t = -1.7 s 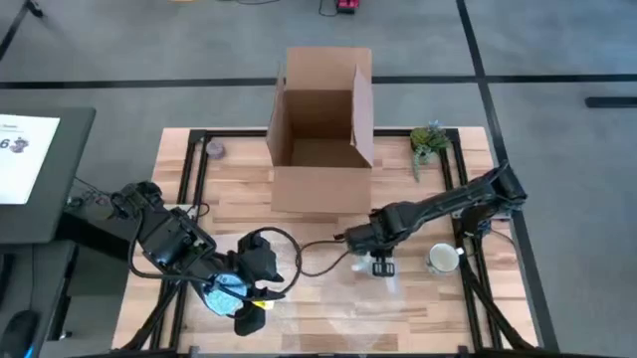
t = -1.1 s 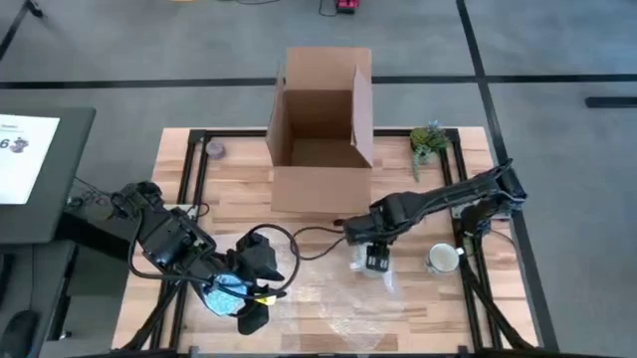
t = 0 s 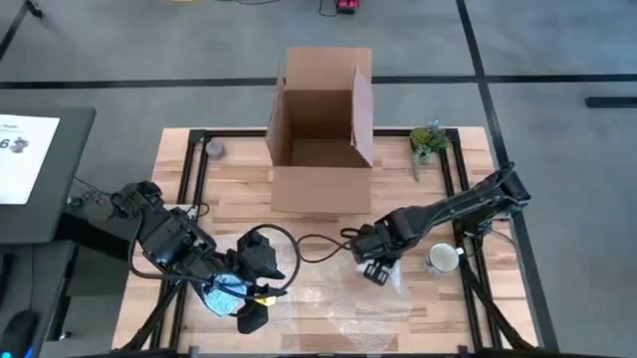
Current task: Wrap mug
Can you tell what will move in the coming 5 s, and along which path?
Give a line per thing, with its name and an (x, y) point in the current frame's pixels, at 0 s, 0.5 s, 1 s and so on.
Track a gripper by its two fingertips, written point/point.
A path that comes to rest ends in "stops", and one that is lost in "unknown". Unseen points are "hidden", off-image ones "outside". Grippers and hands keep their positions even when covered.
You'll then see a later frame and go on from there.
clear bubble wrap sheet: (366, 297) (366, 295) (368, 291) (369, 288) (368, 287) (368, 287) (368, 287) (368, 287) (369, 283) (372, 280) (378, 279)
left gripper: (285, 276)/(287, 292) (284, 278)/(285, 294) (284, 279)/(286, 295) (286, 274)/(289, 290) (287, 271)/(290, 287) (286, 273)/(288, 290) (284, 276)/(286, 292) (284, 277)/(285, 293) (285, 276)/(287, 293) (287, 282)/(289, 299) (289, 297)/(289, 313)
right gripper: (367, 256)/(372, 259) (367, 255)/(372, 259) (365, 251)/(375, 255) (363, 247)/(377, 250) (364, 254)/(380, 257) (365, 336)/(374, 344) (348, 321)/(361, 330) (341, 310)/(353, 321) (349, 296)/(356, 303) (357, 283)/(361, 288) (363, 278)/(367, 282)

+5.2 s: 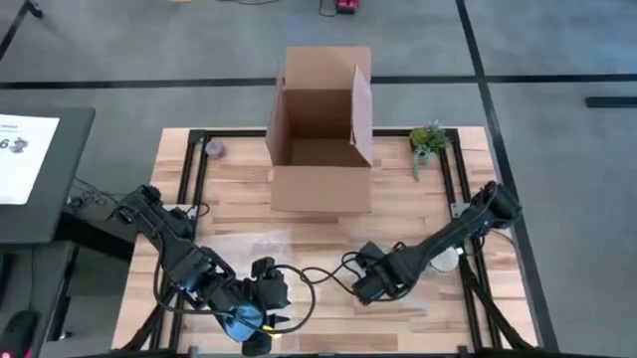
clear bubble wrap sheet: (380, 278) (383, 275) (383, 274) (380, 276) (377, 282) (374, 287) (371, 288) stops
left gripper: (290, 303)/(290, 319) (290, 304)/(289, 320) (290, 304)/(289, 320) (290, 304)/(289, 320) (290, 304)/(289, 320) (289, 305)/(288, 321) (290, 305)/(290, 322) (303, 295)/(305, 310) (308, 282)/(315, 297) (310, 286)/(316, 299) (310, 297)/(312, 311)
right gripper: (365, 275)/(369, 279) (366, 262)/(370, 265) (365, 257)/(369, 260) (362, 252)/(370, 258) (360, 251)/(374, 258) (366, 277)/(379, 285) (405, 326)/(415, 336) (401, 328)/(411, 338) (388, 303)/(396, 315) (375, 275)/(382, 289) (371, 267)/(378, 280)

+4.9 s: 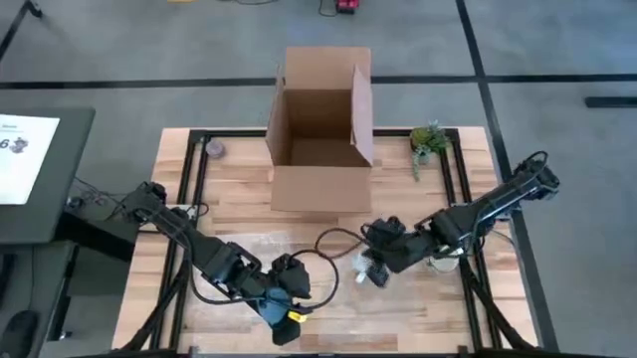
clear bubble wrap sheet: (368, 290) (367, 290) (367, 290) (364, 288) (356, 281) (359, 272) (366, 271) stops
left gripper: (311, 296)/(313, 310) (310, 297)/(312, 312) (311, 295)/(313, 308) (316, 289)/(317, 302) (320, 288)/(322, 302) (329, 295)/(331, 310) (335, 290)/(336, 303) (339, 301)/(341, 316) (335, 304)/(336, 320) (330, 307)/(331, 323) (326, 308)/(327, 324)
right gripper: (364, 252)/(371, 266) (396, 329)/(405, 339) (403, 336)/(413, 344) (398, 320)/(407, 332) (376, 276)/(383, 289) (359, 264)/(366, 275) (353, 267)/(358, 273) (361, 265)/(365, 268) stops

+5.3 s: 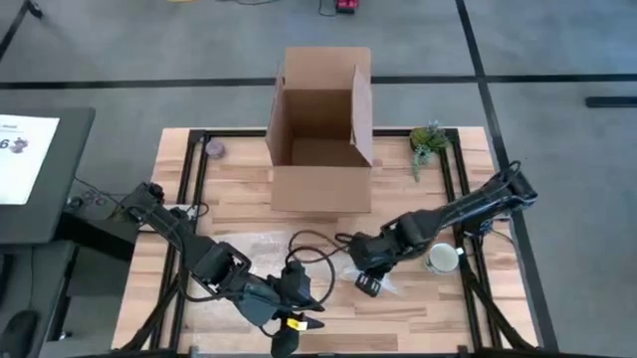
left gripper: (324, 309)/(324, 325) (324, 309)/(324, 325) (324, 310)/(324, 326) (323, 310)/(323, 326) (321, 315)/(321, 331) (301, 328)/(303, 342) (272, 326)/(270, 340) (281, 309)/(279, 325) (301, 290)/(299, 308) (313, 279)/(312, 296) (315, 280)/(314, 294)
right gripper: (364, 263)/(369, 266) (360, 260)/(366, 264) (369, 273)/(377, 279) (358, 269)/(365, 274) (350, 268)/(356, 272) (359, 268)/(364, 271) (361, 265)/(366, 268) (361, 266)/(366, 269) (361, 268)/(366, 271) (362, 271)/(367, 274) (363, 274)/(368, 277)

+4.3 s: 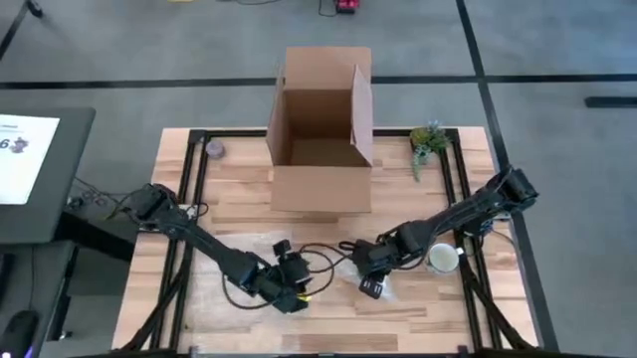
clear bubble wrap sheet: (365, 275) (366, 279) (367, 282) (368, 285) stops
left gripper: (313, 278)/(312, 297) (314, 280)/(313, 295) (316, 281)/(314, 292) (318, 281)/(316, 290) (322, 279)/(320, 287) (326, 278)/(325, 285) (329, 276)/(328, 282) (332, 275)/(331, 281) (332, 276)/(331, 281) (333, 278)/(332, 283) (315, 274)/(313, 282)
right gripper: (361, 270)/(366, 272) (362, 273)/(367, 276) (363, 277)/(368, 280) (364, 279)/(369, 282) (363, 279)/(368, 282) (358, 278)/(364, 282) (351, 278)/(357, 284) (348, 278)/(355, 288) (341, 279)/(347, 290) (331, 275)/(337, 286) (323, 271)/(328, 282)

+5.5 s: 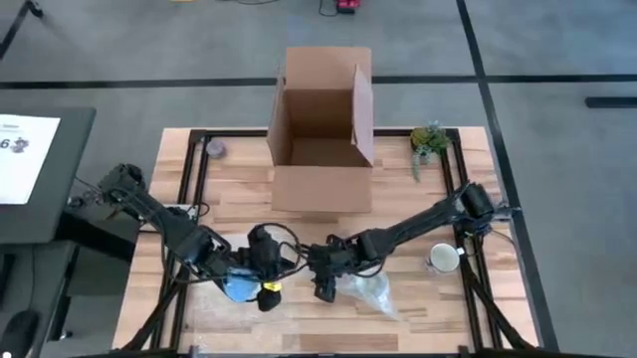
clear bubble wrap sheet: (369, 288) (369, 288) (369, 288) (370, 285) (371, 284) (376, 280) stops
left gripper: (297, 265)/(294, 274) (295, 266)/(292, 277) (303, 280)/(300, 292) (320, 290)/(317, 301) (322, 290)/(320, 301) (320, 297)/(315, 307) stops
right gripper: (314, 268)/(318, 279) (325, 274)/(331, 285) (344, 286)/(350, 296) (353, 288)/(359, 296) (357, 292)/(363, 299) (370, 287)/(375, 293) (370, 281)/(375, 286) (372, 276)/(377, 281) (371, 276)/(376, 281) (367, 278)/(372, 283) (371, 274)/(376, 279)

